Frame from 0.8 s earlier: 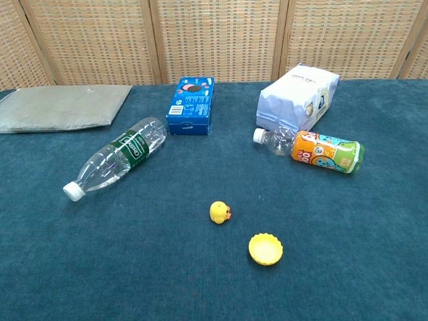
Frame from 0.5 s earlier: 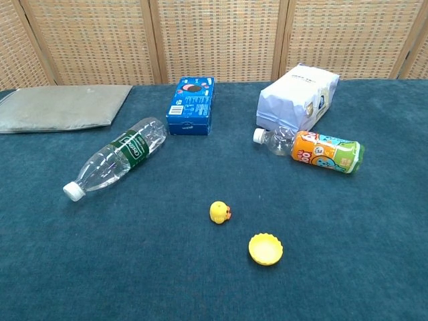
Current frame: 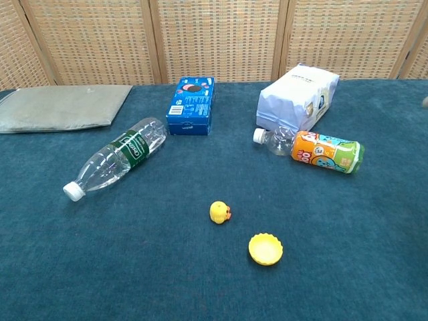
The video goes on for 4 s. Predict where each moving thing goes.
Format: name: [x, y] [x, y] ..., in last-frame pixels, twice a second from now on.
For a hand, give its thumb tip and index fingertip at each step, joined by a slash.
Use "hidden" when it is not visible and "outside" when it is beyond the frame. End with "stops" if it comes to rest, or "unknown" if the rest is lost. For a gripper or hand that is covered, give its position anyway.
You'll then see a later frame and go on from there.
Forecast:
yellow rubber duck: [220, 212] [220, 212] [220, 212] [220, 212] [218, 213] [218, 209] [241, 211] [263, 234] [265, 245]
robot hand: outside outside [230, 227]/[203, 194] [230, 226]/[210, 200] [227, 224]/[216, 203] [227, 218]/[221, 200] [251, 221]/[244, 202] [274, 243]/[264, 223] [276, 251]/[251, 221]

